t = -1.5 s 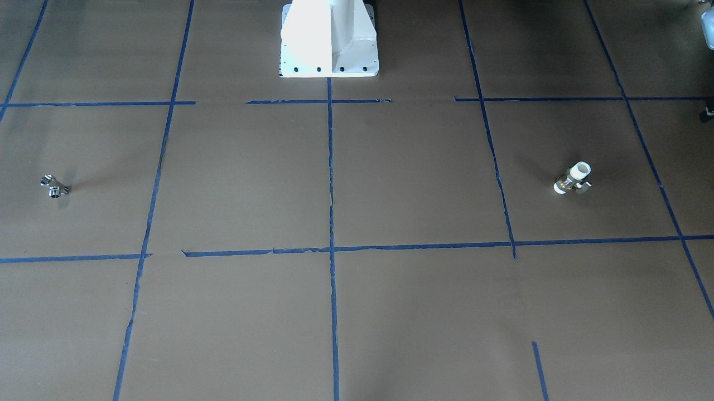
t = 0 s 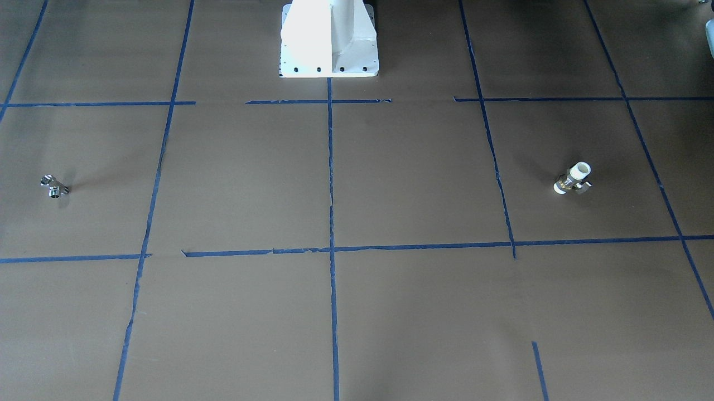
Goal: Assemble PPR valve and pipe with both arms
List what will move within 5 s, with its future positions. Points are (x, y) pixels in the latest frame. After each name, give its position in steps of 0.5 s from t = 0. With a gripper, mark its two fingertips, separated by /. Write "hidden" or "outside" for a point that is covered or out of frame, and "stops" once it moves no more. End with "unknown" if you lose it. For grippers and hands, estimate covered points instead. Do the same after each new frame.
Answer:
white PPR valve: (572, 178) (572, 178) (572, 178) (572, 178) (572, 178) (571, 178) (568, 178) (566, 177) (526, 177) (441, 177) (356, 177)
robot's left gripper: outside (696, 172)/(650, 167) (631, 166)/(591, 164) (604, 164)/(567, 163) (602, 168)/(564, 168) (598, 169)/(562, 168) (584, 170)/(567, 170) (579, 168)/(565, 168) (552, 169)/(537, 168) (446, 160)/(430, 162) (352, 162)/(337, 165)

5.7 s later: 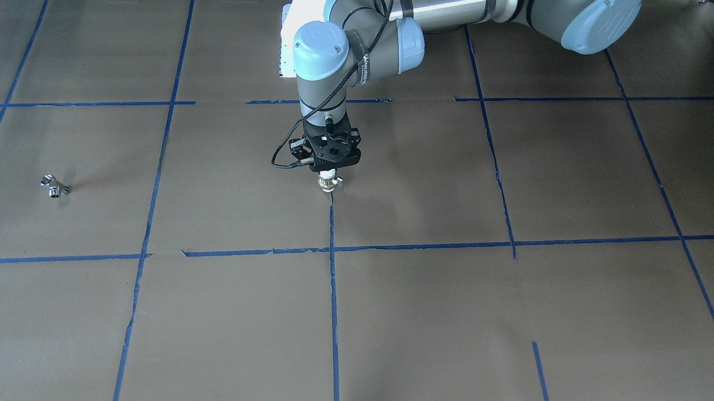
robot's left gripper: (334, 164)/(319, 167) (336, 164)/(320, 167) (346, 160)/(313, 166) (373, 149)/(332, 152) (504, 166)/(460, 157) (710, 167)/(662, 155) outside outside stops
robot's right gripper: outside outside outside outside outside outside outside (39, 174)/outside (65, 176)/(22, 179) (66, 175)/(23, 176) (67, 176)/(28, 178)

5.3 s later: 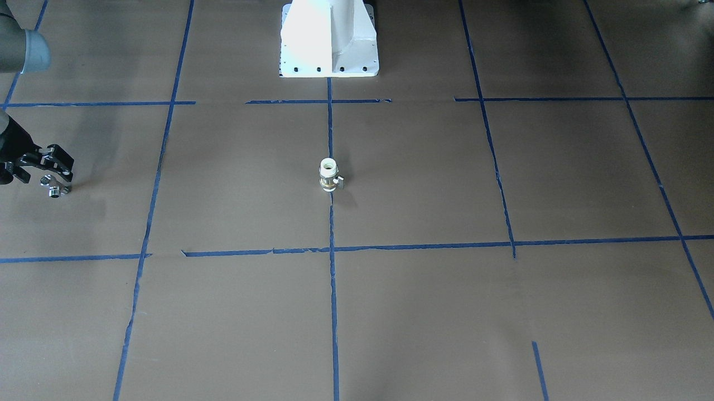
chrome metal pipe fitting: (54, 186) (54, 186) (67, 187) (81, 188) (109, 187) (182, 178) (245, 152) (285, 142) (300, 146) (315, 151) (324, 155)
robot's right gripper: (70, 177)/(31, 179) (74, 179)/(35, 181) (63, 182)/(49, 183) (68, 179)/(54, 180) (115, 185)/(102, 184) (198, 173)/(184, 169) (266, 147)/(253, 143) (303, 134)/(291, 128) (327, 150)/(316, 144) stops

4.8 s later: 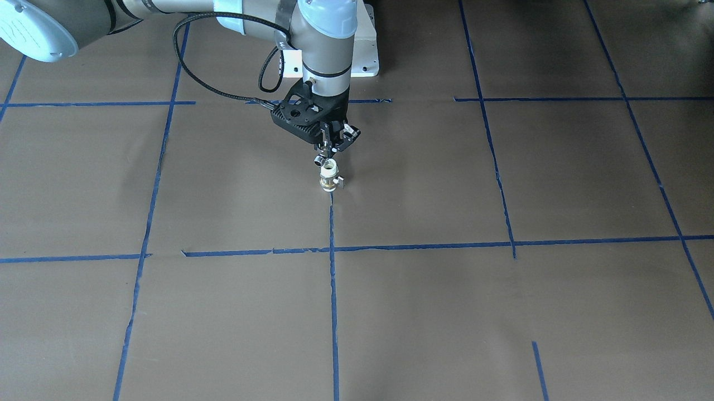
robot's right gripper: (331, 153)/(319, 146) (334, 153)/(322, 147) (334, 157)/(323, 151) (333, 159)/(322, 153) (333, 158)/(322, 152) (343, 162)/(310, 147) (315, 184)/(272, 172) (174, 230)/(121, 227) (5, 212)/outside outside outside

